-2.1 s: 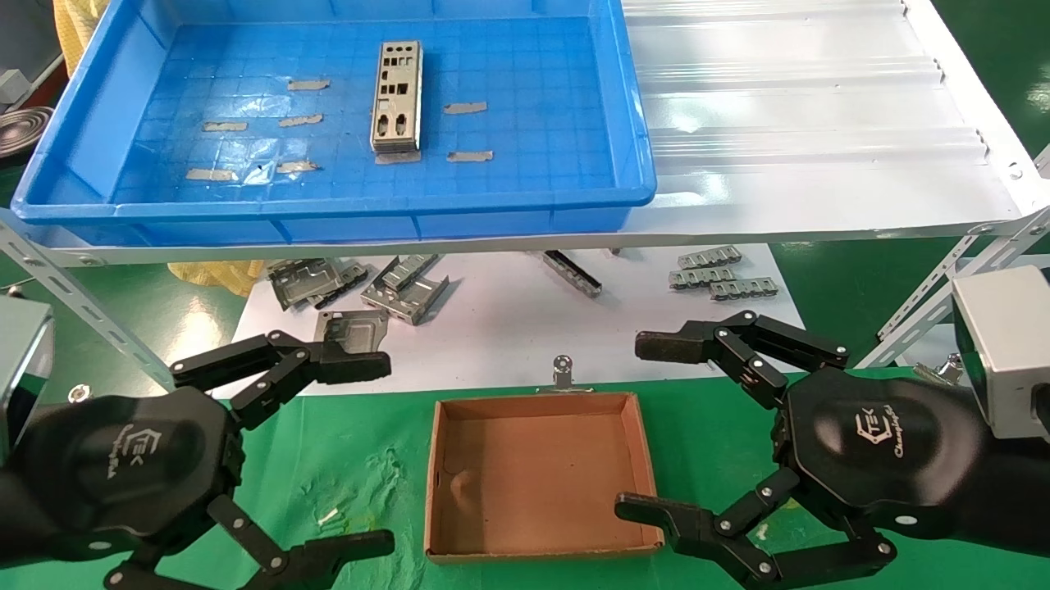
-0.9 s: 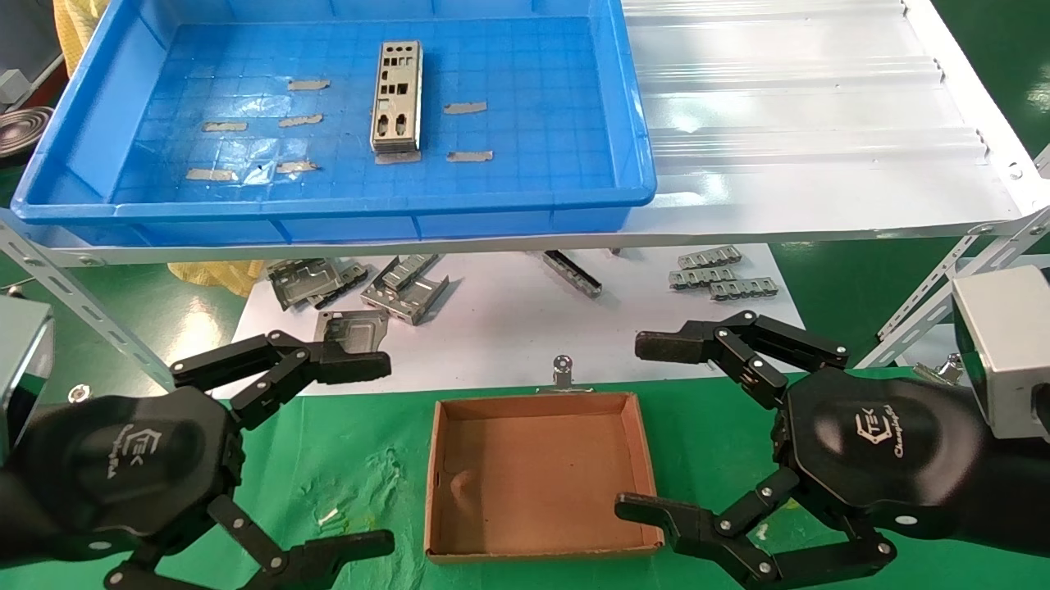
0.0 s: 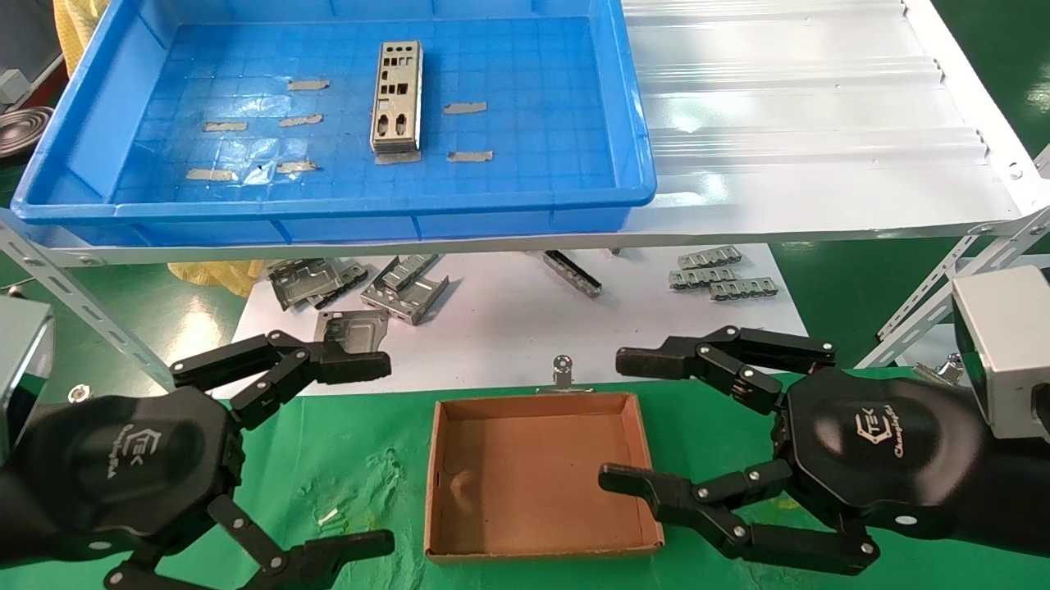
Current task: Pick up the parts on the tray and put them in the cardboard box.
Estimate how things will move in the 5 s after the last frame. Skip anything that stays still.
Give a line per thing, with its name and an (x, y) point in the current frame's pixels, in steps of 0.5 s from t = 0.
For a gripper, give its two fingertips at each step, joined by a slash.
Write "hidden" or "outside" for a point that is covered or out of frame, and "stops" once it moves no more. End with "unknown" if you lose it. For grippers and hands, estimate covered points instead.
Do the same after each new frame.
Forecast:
robot's left gripper: (369, 526)/(368, 384) (369, 526)/(368, 384) (382, 447)/(372, 323) (417, 164)/(374, 106) (421, 108)/(371, 71) (417, 102)/(364, 80) (423, 98)/(369, 80) (420, 90)/(369, 72) (416, 88)/(381, 76) (401, 80)/(388, 75) (392, 79)/(389, 78)
robot's right gripper: (670, 477)/(676, 376) (658, 446)/(662, 397) (656, 427)/(657, 414) stops

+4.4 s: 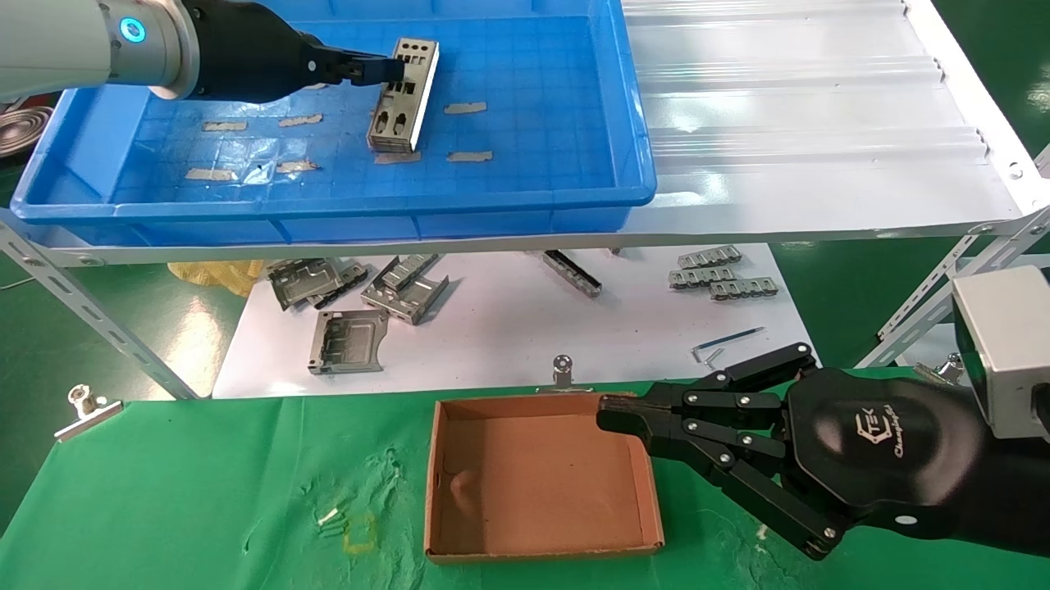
metal I/O shield plate: (404, 90) (400, 93) (397, 97) (394, 100) (394, 100) (394, 100) (393, 103) (391, 105) (385, 105) (377, 86) (385, 102)
stack of metal I/O shield plates: (404, 98) (401, 102) (398, 105) (395, 108) (395, 108) (395, 108) (393, 111) (391, 113) (386, 113) stops
robot's left gripper: (404, 81)/(388, 75) (392, 79)/(388, 78) (392, 66)/(389, 65) (399, 58)/(396, 57) (405, 76)/(399, 72) (410, 83)/(390, 66) (425, 99)/(383, 69) (422, 100)/(377, 70) (411, 96)/(380, 76) (399, 73)/(379, 60) (393, 39)/(372, 26)
robot's right gripper: (656, 423)/(657, 417) (656, 423)/(657, 417) (656, 423)/(657, 417) (656, 423)/(657, 417) (656, 423)/(657, 417) (656, 424)/(657, 416) (657, 440)/(660, 402) (667, 471)/(673, 380) (678, 491)/(684, 368) stops

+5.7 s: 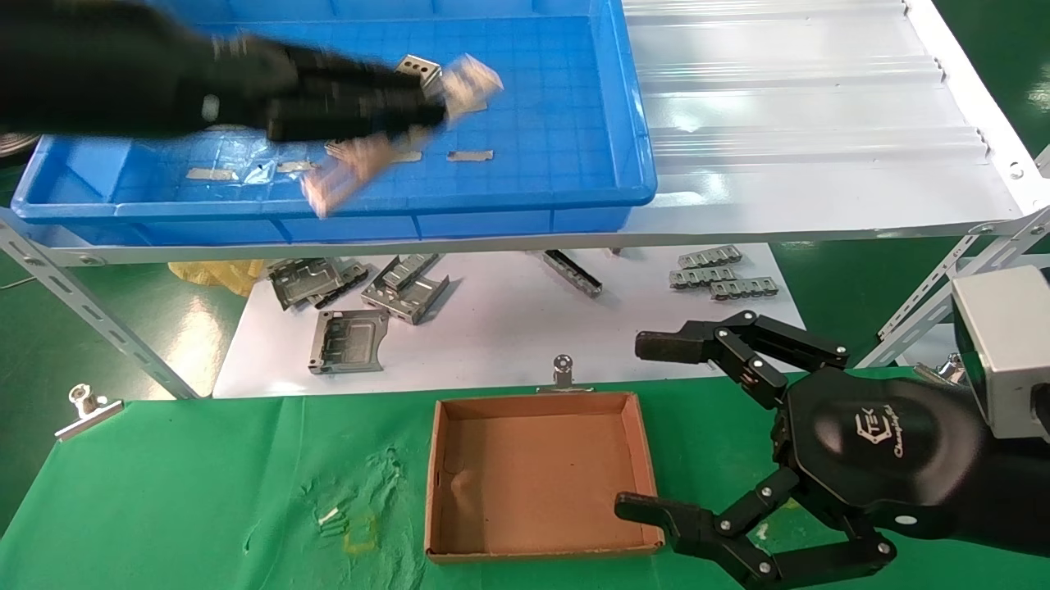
metal I/O shield plate: (402, 136) (458, 281) (514, 426) (541, 469) (545, 460) stops
robot's left gripper: (426, 124)/(413, 104) (478, 399)/(478, 364) (535, 489)/(538, 458) (566, 482)/(567, 455) (562, 465)/(564, 431) (575, 494)/(572, 428) (570, 505)/(563, 417) (539, 483)/(528, 391) (489, 469)/(478, 371) (431, 478)/(422, 365) (374, 522)/(373, 382)

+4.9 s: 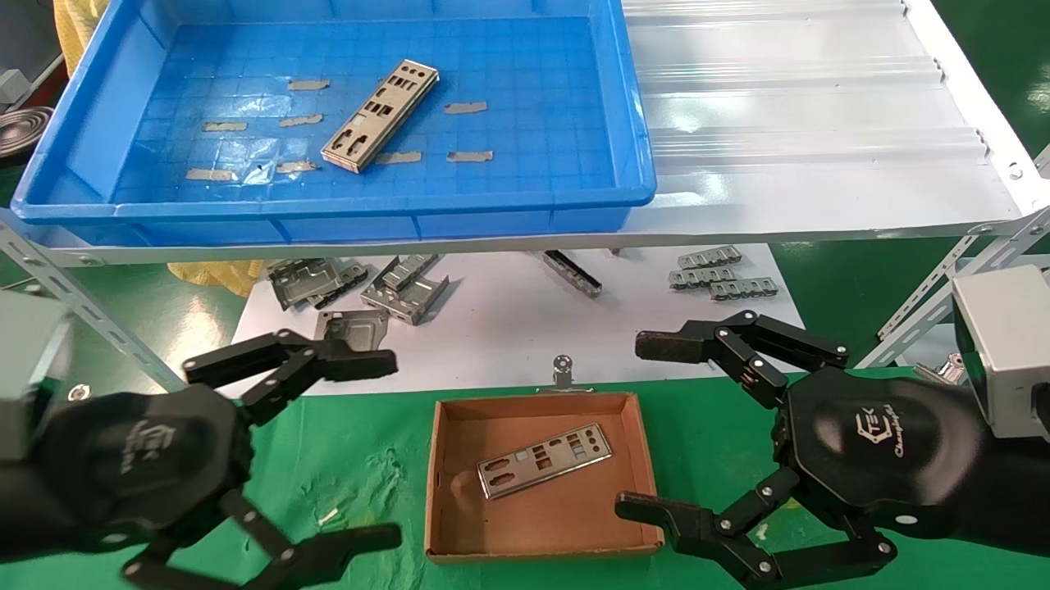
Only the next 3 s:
robot's left gripper: (383, 512)/(380, 377) (362, 537)/(363, 389) (366, 530)/(367, 386) stops

